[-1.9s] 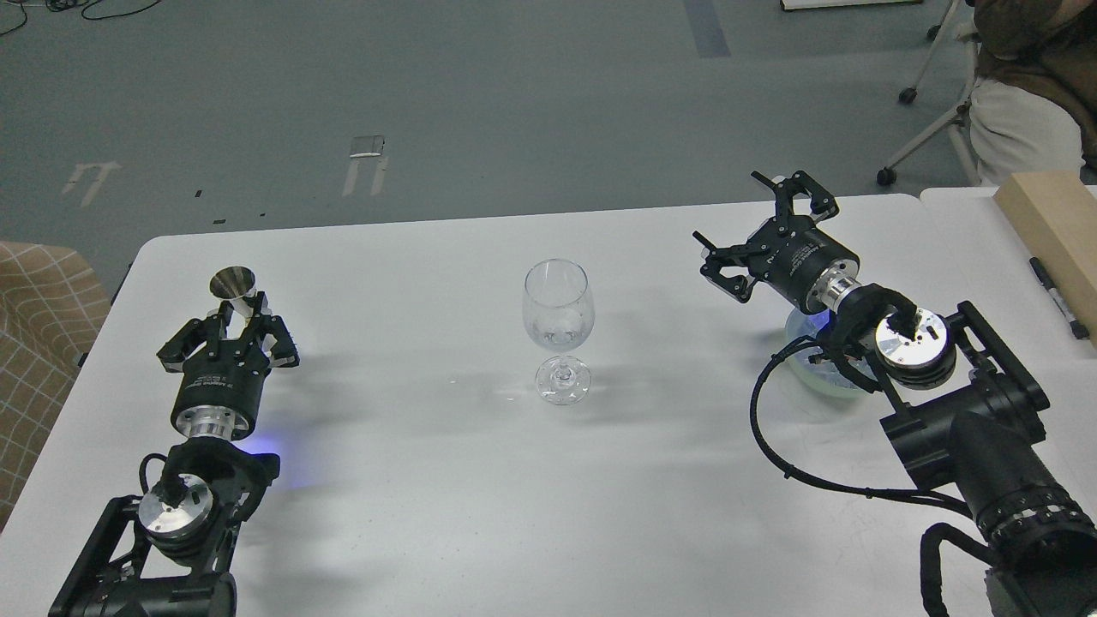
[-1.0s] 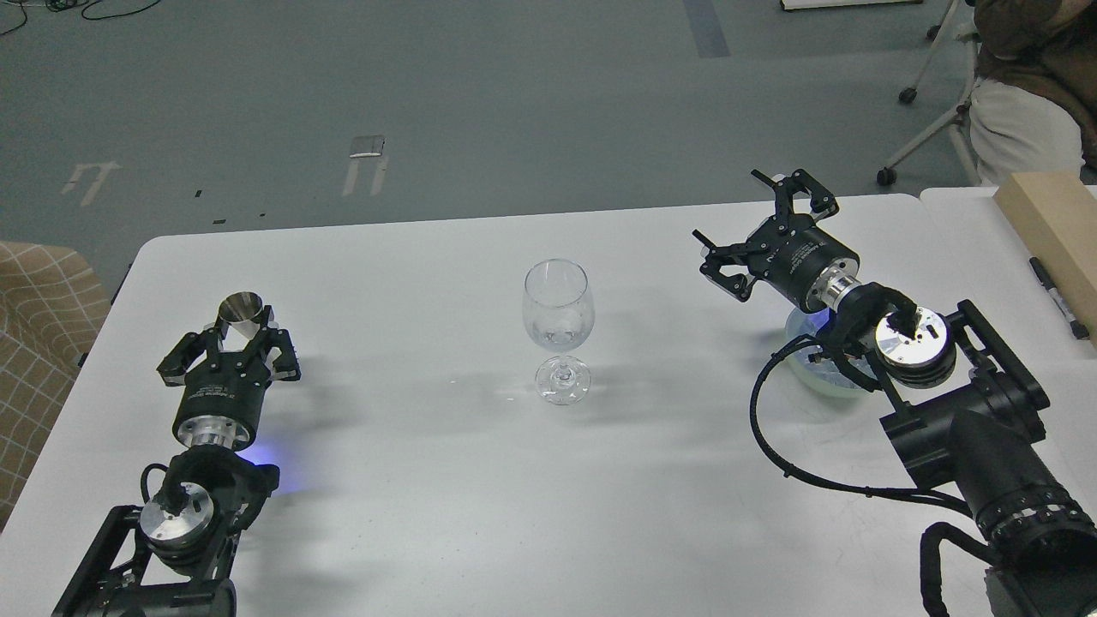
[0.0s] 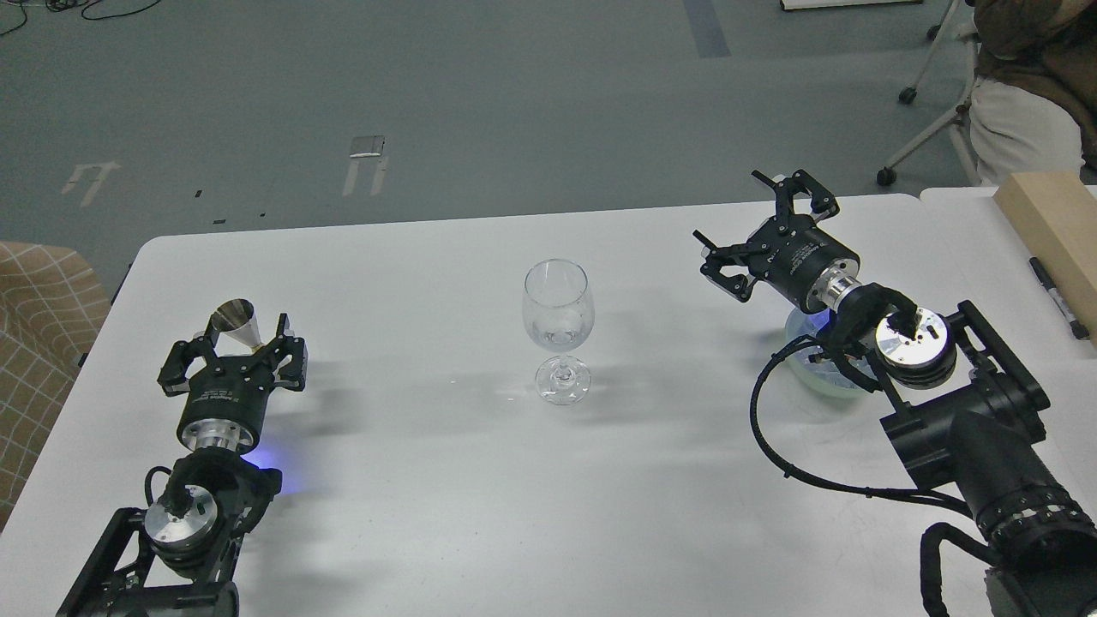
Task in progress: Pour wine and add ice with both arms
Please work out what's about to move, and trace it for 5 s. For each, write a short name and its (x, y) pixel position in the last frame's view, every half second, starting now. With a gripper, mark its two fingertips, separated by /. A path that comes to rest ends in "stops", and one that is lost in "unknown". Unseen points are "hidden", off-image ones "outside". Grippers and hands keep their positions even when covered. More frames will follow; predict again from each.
robot's left gripper: (214, 321)/(280, 319) (207, 330)/(281, 328) (192, 355)/(268, 351) (139, 343)/(224, 339) (37, 239)/(148, 253) (162, 62)/(264, 123) (273, 70)/(342, 135) (285, 133)/(351, 188) (279, 122)/(348, 177) stops
robot's right gripper: (752, 179)/(698, 233) (752, 179)/(698, 233) (752, 178)/(698, 232) (752, 177)/(698, 232) (753, 174)/(698, 229) (752, 159)/(696, 214) (748, 146)/(692, 203) (744, 123)/(688, 182) (742, 111)/(685, 172) (712, 117)/(666, 185) (747, 126)/(722, 202)

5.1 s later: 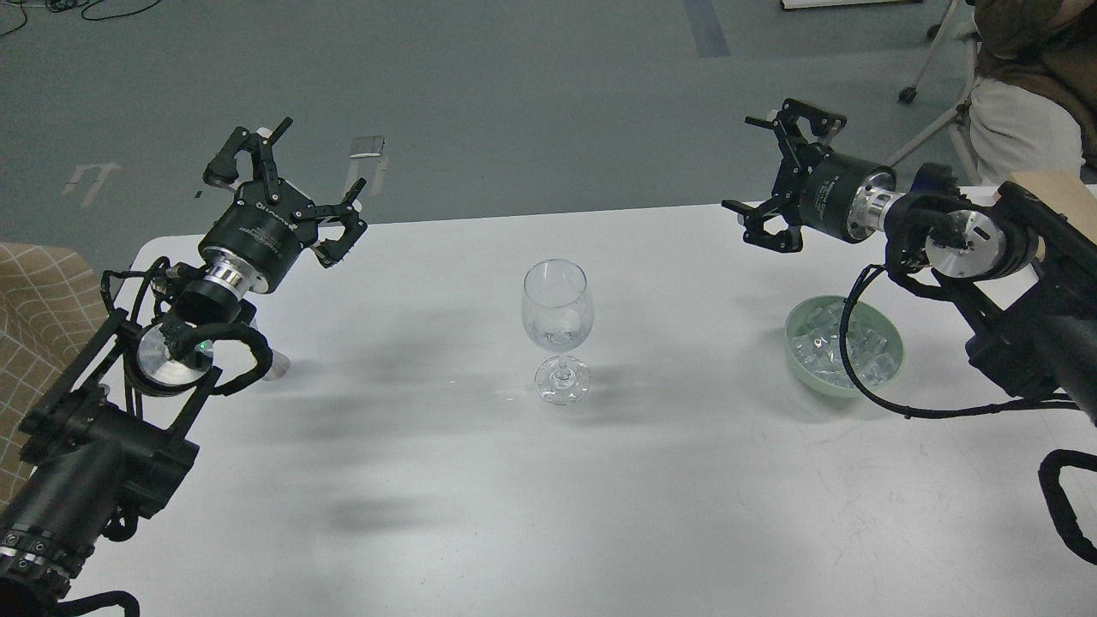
clear ice cube: (828, 355) (828, 355) (828, 355) (828, 355) (828, 355) (828, 355) (828, 355) (828, 355) (828, 354) (831, 351) (794, 296)
robot's right gripper: (753, 126)/(733, 203) (781, 116)/(806, 184) (815, 166)/(875, 205) (857, 223)/(933, 238) (860, 294)/(936, 291) (849, 326)/(896, 322) (835, 342)/(876, 338) (825, 348)/(865, 344) (825, 354)/(856, 352) (841, 353)/(841, 353) (847, 306)/(847, 306)

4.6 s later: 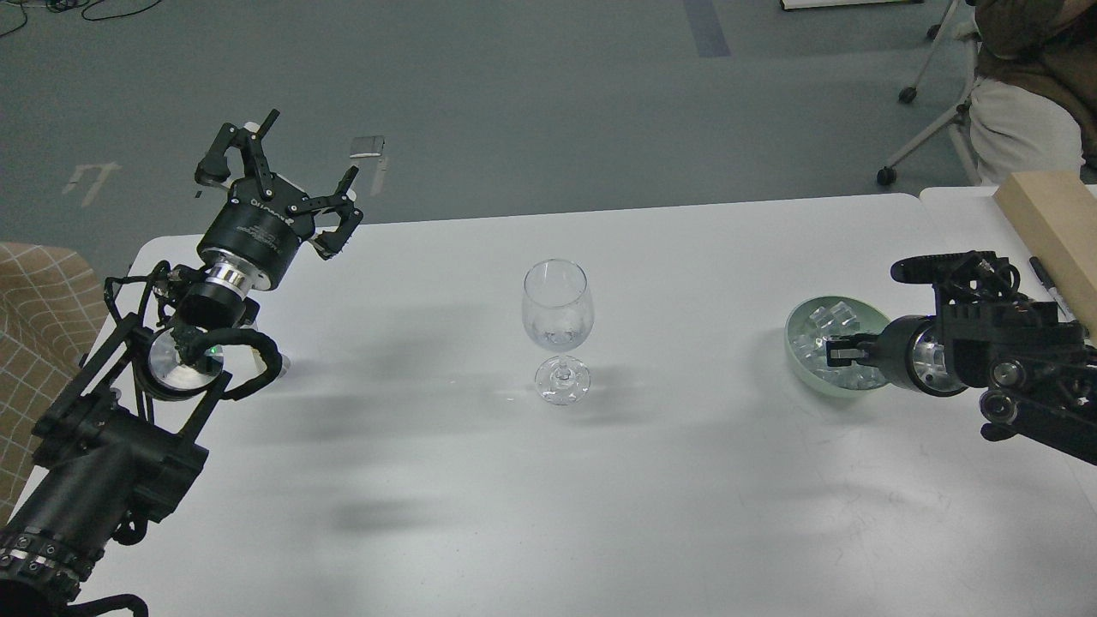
clear ice cube: (833, 348) (778, 274) (724, 201) (642, 168) (562, 198) (547, 242) (546, 266) (545, 279) (553, 306) (559, 326) (559, 326)
robot's right gripper: (843, 347)/(843, 347) (831, 290)/(831, 290) (761, 215)/(761, 215) (629, 169)/(629, 169) (554, 205)/(554, 205) (542, 252)/(542, 252) (540, 276)/(540, 276) (519, 285)/(550, 271) (511, 286)/(557, 264) (496, 261)/(548, 239) (478, 159)/(549, 141)

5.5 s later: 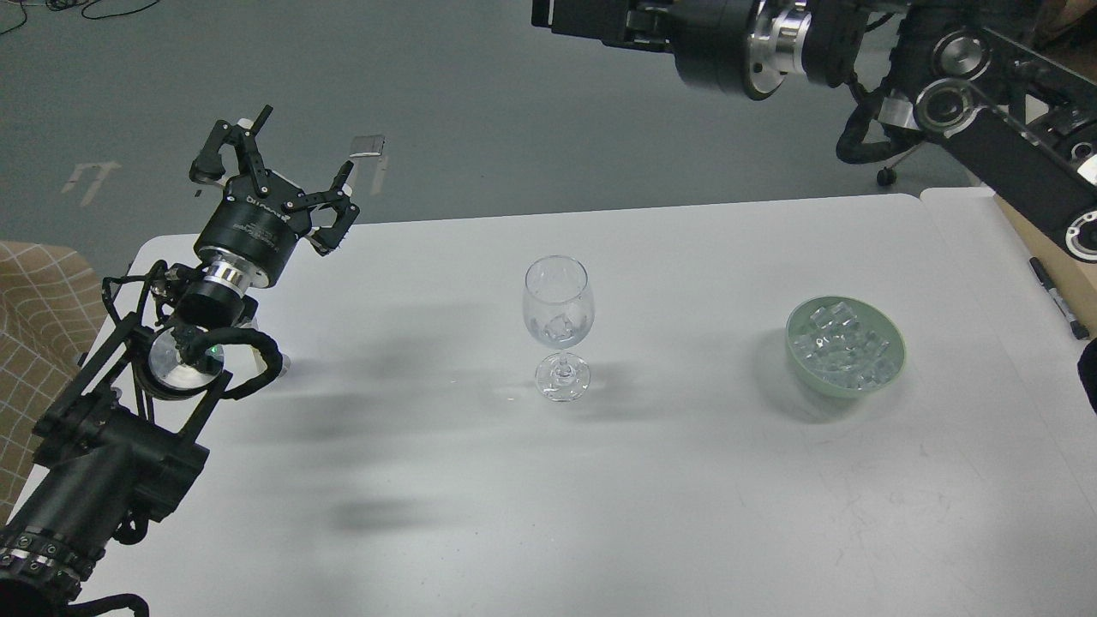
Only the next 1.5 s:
robot's right gripper: (542, 6)/(612, 21) outside outside outside/(818, 33)

